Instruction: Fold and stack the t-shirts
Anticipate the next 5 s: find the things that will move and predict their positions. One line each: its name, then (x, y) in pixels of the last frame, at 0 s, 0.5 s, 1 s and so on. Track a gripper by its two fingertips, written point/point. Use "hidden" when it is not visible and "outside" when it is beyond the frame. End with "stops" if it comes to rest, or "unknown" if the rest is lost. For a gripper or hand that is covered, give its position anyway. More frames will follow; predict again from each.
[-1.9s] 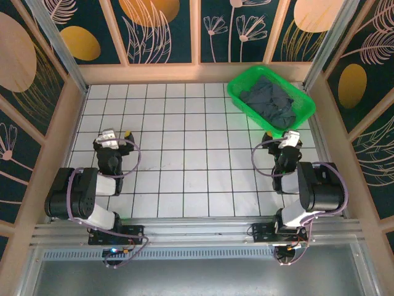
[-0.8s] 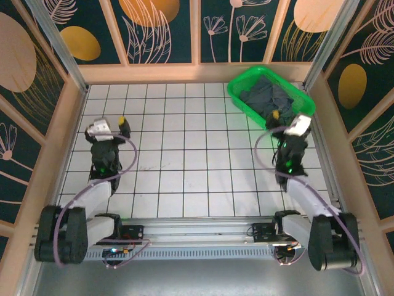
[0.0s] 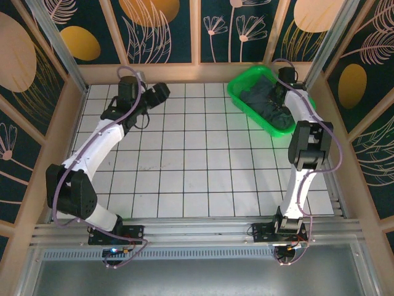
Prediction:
dark gray t-shirt: (269, 102) (269, 95) (270, 44) (187, 123) (175, 141) (175, 141) (174, 141) (171, 142) (170, 140) (173, 133) (178, 131)
robot's left gripper: (151, 96)/(165, 89) (162, 101)/(168, 97) (148, 98)/(153, 95) (110, 106)/(123, 94) (130, 137)/(142, 128) (130, 154)/(142, 145) (138, 136)/(146, 132) (123, 124)/(123, 124) (112, 121)/(113, 120) (101, 120)/(101, 120) (92, 120)/(92, 119)
robot's right gripper: (274, 99)/(287, 108) (283, 100)/(283, 100) outside/(289, 0) (154, 81)/(169, 77) (204, 124)/(216, 126) (222, 154)/(234, 157) (225, 156)/(236, 159) (233, 151)/(233, 151) (237, 132)/(238, 133) (250, 103)/(250, 104) (266, 83)/(266, 83)

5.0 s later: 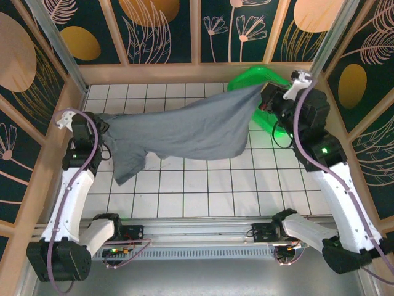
dark gray t-shirt: (178, 131) (169, 136) (169, 136) (174, 137) (181, 140) (183, 141) (183, 141) (183, 141) (182, 141) (174, 143) (171, 144)
robot's left gripper: (92, 120)/(92, 120) (98, 115)/(110, 103) (104, 144)/(115, 132) (105, 144)/(116, 133) (105, 144)/(117, 133) (127, 148)/(138, 142) (132, 153)/(142, 150) (133, 154)/(141, 153) (131, 156)/(133, 156) (103, 147)/(104, 147) (104, 151)/(104, 150)
robot's right gripper: (266, 85)/(267, 85) (238, 90)/(248, 95) (210, 171)/(222, 169) (212, 176)/(220, 173) (242, 157)/(242, 157) (249, 157)/(249, 157) (249, 158)/(249, 158) (249, 158)/(249, 158) (249, 159)/(249, 159) (248, 157)/(248, 157) (240, 148)/(240, 148)

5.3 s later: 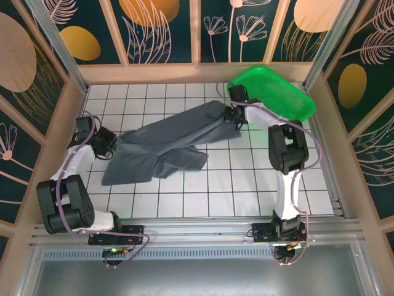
dark gray t-shirt: (171, 143) (187, 127) (179, 118) (174, 90) (171, 81) (167, 72) (166, 92) (166, 121) (167, 144) (169, 142) (176, 144)
green plastic basket: (271, 101) (291, 99) stops
robot's left gripper: (114, 140)/(114, 140) (131, 135)/(131, 134) (118, 93)/(118, 93) (69, 55)/(69, 54) (80, 41)/(80, 41) (79, 38)/(79, 37) (59, 66)/(59, 66) (68, 60)/(68, 59) (102, 106)/(106, 91) (119, 138)/(123, 127) (121, 133)/(126, 122)
robot's right gripper: (232, 118)/(232, 118) (255, 107)/(255, 107) (250, 75)/(251, 75) (285, 47)/(285, 47) (275, 30)/(275, 31) (267, 26)/(267, 26) (287, 62)/(287, 62) (271, 46)/(272, 46) (241, 89)/(252, 96) (227, 123)/(235, 127) (244, 138)/(250, 141)

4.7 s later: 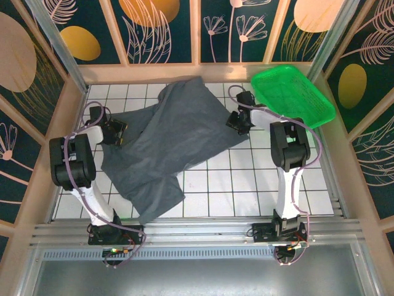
dark gray t-shirt: (169, 142) (180, 144) (183, 145) (183, 145) (183, 145) (183, 145) (182, 142) (182, 141) stops
robot's left gripper: (121, 139)/(125, 128) (123, 130)/(128, 119) (127, 138)/(133, 129) (127, 141)/(132, 133) (129, 138)/(132, 133) (130, 134)/(130, 133) (128, 82)/(128, 81) (125, 78)/(128, 63) (138, 133)/(142, 126) (139, 161)/(145, 154) (127, 147)/(132, 141)
robot's right gripper: (230, 125)/(236, 128) (254, 147)/(260, 152) (247, 133)/(254, 137) (244, 132)/(251, 136) (244, 132)/(251, 136) (244, 131)/(252, 134) (244, 128)/(251, 132) (243, 134)/(250, 138) (247, 139)/(255, 143) (245, 144)/(253, 148) (242, 135)/(249, 138)

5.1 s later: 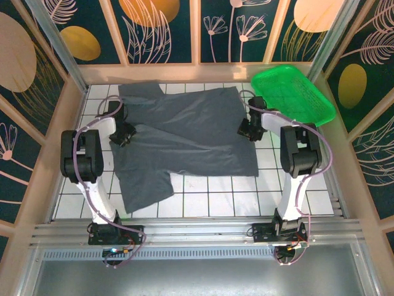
dark gray t-shirt: (179, 139) (179, 129) (179, 129) (179, 129) (179, 129) (179, 129) (179, 130) (179, 134) (179, 135) (180, 127) (180, 122)
robot's left gripper: (125, 143)/(131, 136) (122, 130)/(132, 121) (127, 180)/(139, 172) (127, 192)/(136, 185) (133, 181)/(133, 180) (132, 180)/(132, 180) (133, 182)/(133, 182) (129, 200)/(130, 200) (130, 176)/(130, 176) (135, 136)/(136, 136) (127, 124)/(127, 123)
robot's right gripper: (242, 134)/(249, 137) (242, 121)/(250, 124) (243, 124)/(253, 129) (240, 149)/(250, 154) (252, 158)/(261, 164) (251, 160)/(257, 163) (254, 159)/(254, 159) (255, 171)/(256, 171) (255, 166)/(255, 166) (253, 147)/(254, 147) (256, 138)/(256, 138)

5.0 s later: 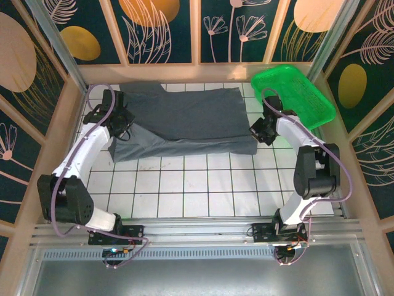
dark gray t-shirt: (180, 121) (180, 121) (180, 120) (180, 120) (180, 120) (180, 120) (180, 120) (180, 127) (181, 132) (183, 137) (183, 137)
robot's left gripper: (127, 123)/(127, 123) (124, 118)/(124, 118) (129, 113)/(129, 112) (121, 115)/(135, 108) (108, 162)/(116, 155) (112, 160)/(118, 153) (113, 150)/(113, 150) (109, 160)/(109, 159) (110, 178)/(111, 176) (102, 177)/(107, 163) (137, 164)/(143, 153)
robot's right gripper: (256, 137)/(256, 137) (251, 131)/(251, 131) (249, 131)/(249, 131) (248, 125)/(257, 131) (249, 147)/(257, 153) (249, 148)/(257, 153) (251, 146)/(251, 147) (257, 150)/(257, 150) (261, 165)/(261, 165) (257, 154)/(265, 159) (208, 145)/(216, 148)

